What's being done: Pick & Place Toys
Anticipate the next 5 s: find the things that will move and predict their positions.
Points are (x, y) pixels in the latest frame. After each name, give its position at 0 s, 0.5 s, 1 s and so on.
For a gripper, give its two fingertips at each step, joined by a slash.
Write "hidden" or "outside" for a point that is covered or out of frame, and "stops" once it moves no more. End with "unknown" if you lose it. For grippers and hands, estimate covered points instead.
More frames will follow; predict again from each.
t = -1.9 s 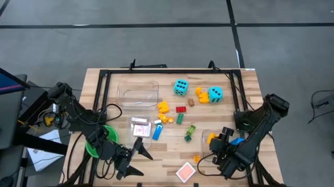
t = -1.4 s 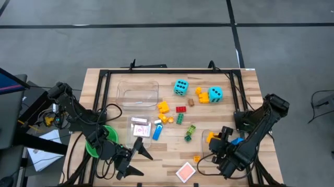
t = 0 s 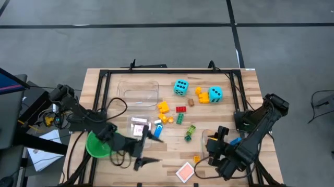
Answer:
yellow toy block: (163, 118) (163, 118) (163, 118) (163, 118) (163, 118) (163, 118) (163, 117) (163, 117) (171, 116) (183, 114) (195, 118)
robot's left gripper: (164, 143)/(160, 161) (168, 137)/(166, 154) (159, 127)/(160, 143) (157, 126)/(159, 141) (156, 129)/(159, 146) (153, 138)/(155, 155) (153, 137)/(155, 155) (153, 137)/(155, 155) (153, 137)/(155, 155) (154, 137)/(155, 154) (158, 126)/(161, 142)
robot's right gripper: (205, 145)/(207, 136) (195, 141)/(200, 130) (174, 127)/(180, 116) (169, 121)/(174, 111) (162, 121)/(165, 110) (160, 123)/(162, 112) (161, 121)/(163, 112) (162, 118)/(163, 115) (165, 115)/(166, 112) (179, 112)/(180, 109) (195, 118)/(196, 115)

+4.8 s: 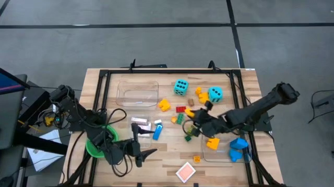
yellow toy block: (190, 113) (201, 125) (213, 137) (214, 141) (214, 139) (212, 140) (210, 141) stops
robot's left gripper: (156, 132)/(157, 149) (163, 117)/(165, 133) (170, 109)/(172, 125) (172, 108)/(173, 124) (172, 109)/(174, 125) (172, 109)/(174, 125) (172, 109)/(174, 125) (172, 109)/(174, 125) (172, 111)/(173, 127) (169, 122)/(169, 138) (164, 133)/(163, 150)
robot's right gripper: (188, 115)/(190, 111) (203, 122)/(205, 119) (212, 137)/(213, 134) (217, 142)/(219, 139) (212, 139)/(214, 136) (211, 139)/(213, 136) (209, 138)/(213, 134) (209, 137)/(213, 131) (206, 131)/(211, 125) (198, 130)/(202, 122) (191, 120)/(195, 112)

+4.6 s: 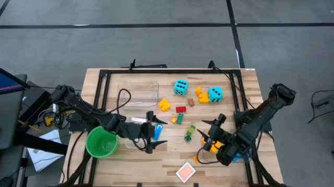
small yellow toy piece: (174, 119) (174, 119) (174, 119) (174, 119) hidden hidden hidden hidden (175, 122) (179, 125) (186, 131)
robot's left gripper: (168, 124)/(168, 141) (164, 135)/(163, 151) stops
robot's right gripper: (197, 128)/(201, 120) (189, 119)/(193, 112) (183, 122)/(186, 115) (177, 119)/(181, 113) (171, 122)/(174, 116) (173, 121)/(176, 115) (173, 121)/(176, 115) (174, 121)/(175, 118) (174, 121)/(175, 118) (174, 124)/(175, 121) (187, 135)/(188, 130)

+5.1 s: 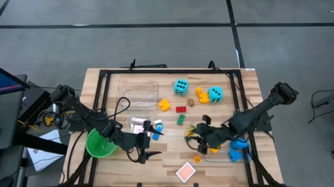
small yellow toy piece: (189, 133) (202, 138) (212, 144) (213, 149) (212, 150) (207, 155) stops
robot's left gripper: (164, 135)/(162, 152) (169, 120)/(169, 137) (172, 106)/(174, 122) (176, 109)/(176, 125) (176, 109)/(176, 126) (176, 109)/(176, 126) (176, 112)/(175, 128) (173, 125)/(170, 141) (169, 134)/(166, 151) (166, 137)/(163, 154) (166, 138)/(163, 155)
robot's right gripper: (190, 136)/(191, 132) (202, 140)/(203, 136) (211, 145)/(213, 142) (212, 150)/(214, 148) (211, 151)/(215, 147) (210, 149)/(215, 144) (208, 140)/(211, 135) (203, 131)/(207, 125) (194, 124)/(198, 118) (189, 113)/(195, 108) (183, 116)/(187, 111)

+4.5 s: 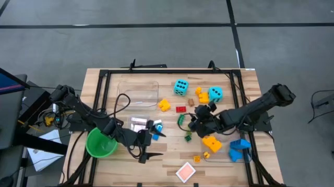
robot's right gripper: (189, 113)/(195, 108) (183, 116)/(187, 111) (178, 120)/(182, 116) (173, 124)/(177, 120) (179, 125)/(183, 119) (183, 120)/(188, 115) (182, 123)/(190, 116) (183, 120)/(191, 113) (185, 119)/(193, 113) (188, 118)/(191, 115) (188, 123)/(191, 120)

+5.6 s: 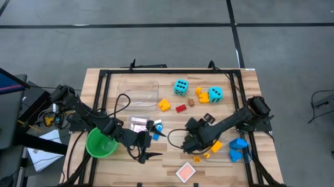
long dark green brick: hidden (204, 127) (216, 138) (222, 144) (222, 147) (223, 148) hidden hidden hidden hidden hidden
robot's left gripper: (166, 137)/(163, 154) (169, 128)/(167, 145) (174, 117)/(173, 134) (176, 104)/(177, 121) (177, 100)/(179, 117) (177, 102)/(178, 119) (177, 108)/(177, 125) (176, 119)/(174, 136) (173, 127)/(170, 145) stops
robot's right gripper: (195, 125)/(198, 121) (206, 131)/(210, 128) (215, 142)/(220, 139) (224, 152)/(229, 150) (221, 152)/(226, 151) (224, 150)/(231, 147) (223, 147)/(231, 143) (209, 141)/(217, 135) (206, 136)/(212, 129) (205, 134)/(211, 127) (204, 133)/(210, 126)

